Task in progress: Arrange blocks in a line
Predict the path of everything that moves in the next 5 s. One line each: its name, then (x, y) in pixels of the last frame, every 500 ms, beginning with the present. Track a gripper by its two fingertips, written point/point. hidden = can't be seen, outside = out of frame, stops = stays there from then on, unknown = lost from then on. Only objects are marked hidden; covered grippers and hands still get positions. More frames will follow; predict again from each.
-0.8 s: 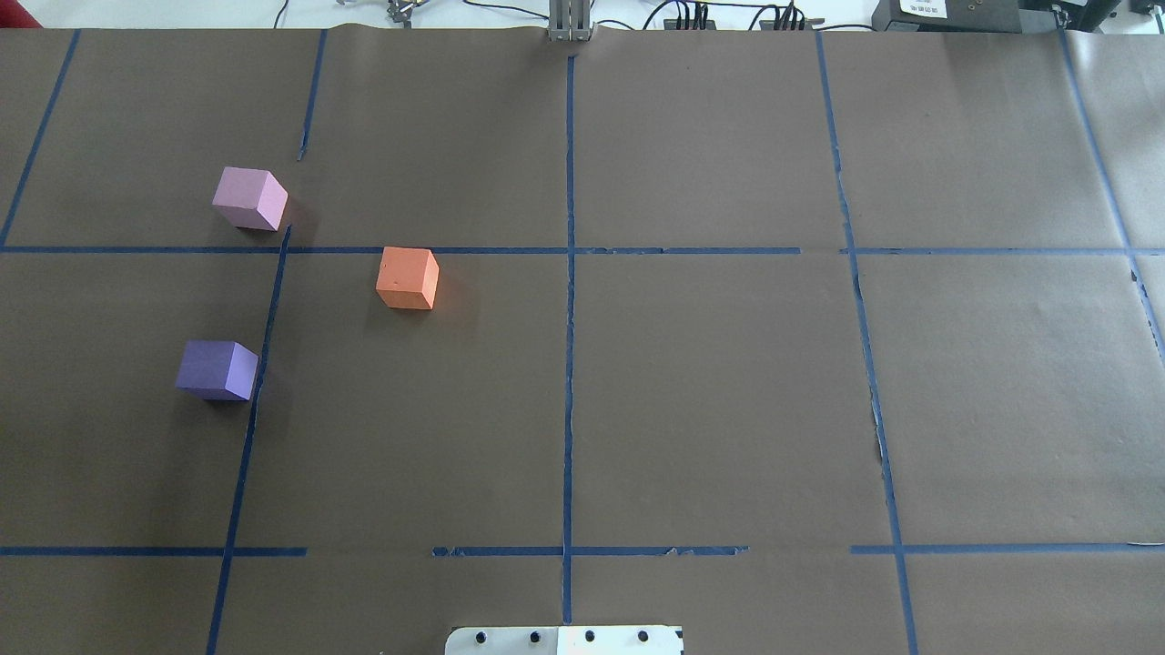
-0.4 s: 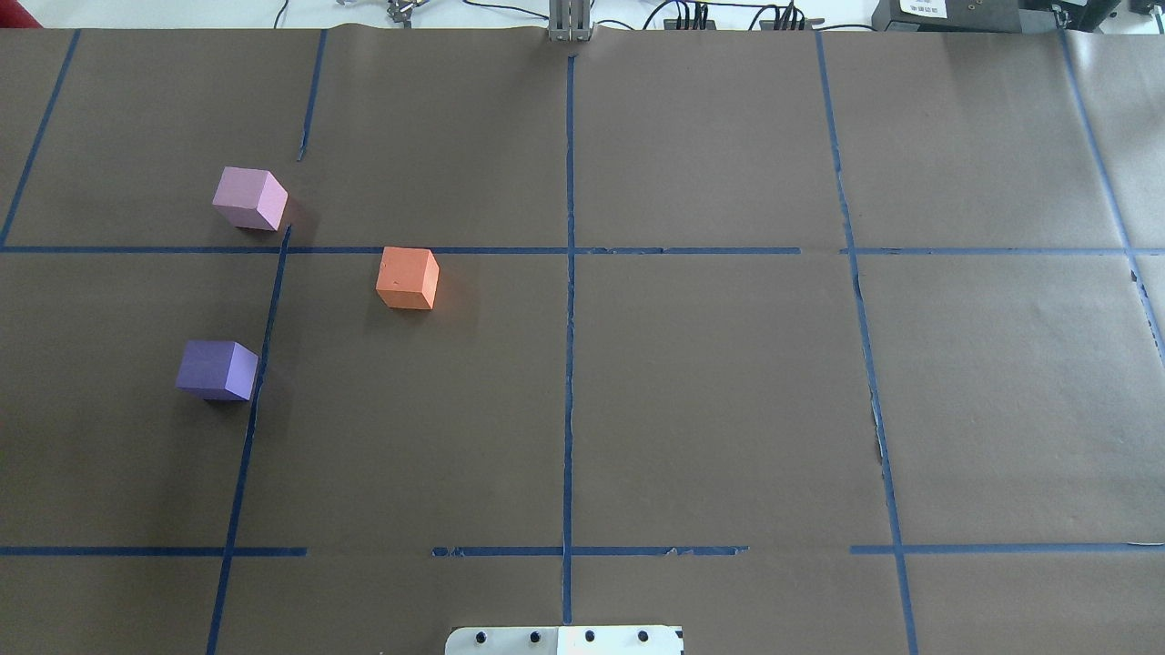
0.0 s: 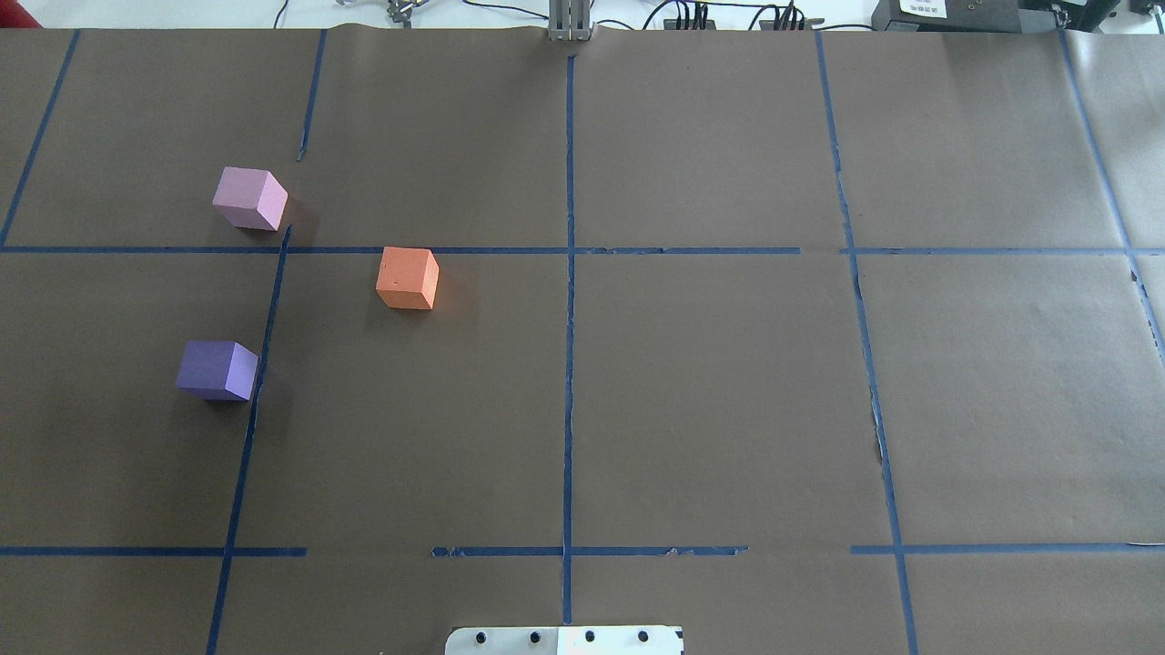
orange block: (408, 278) (408, 278) (408, 278) (408, 278) (408, 278) (408, 278) (378, 270) (286, 264) (235, 275) stops
black robot gripper: outside (73, 195)/(60, 182) (198, 214)/(170, 204) (334, 235)/(290, 228) (442, 254)/(386, 251) (439, 270)/(386, 266) (405, 273)/(356, 269) (312, 268)/(265, 263) (239, 262)/(197, 256) (182, 227)/(152, 218) (125, 193)/(108, 181)

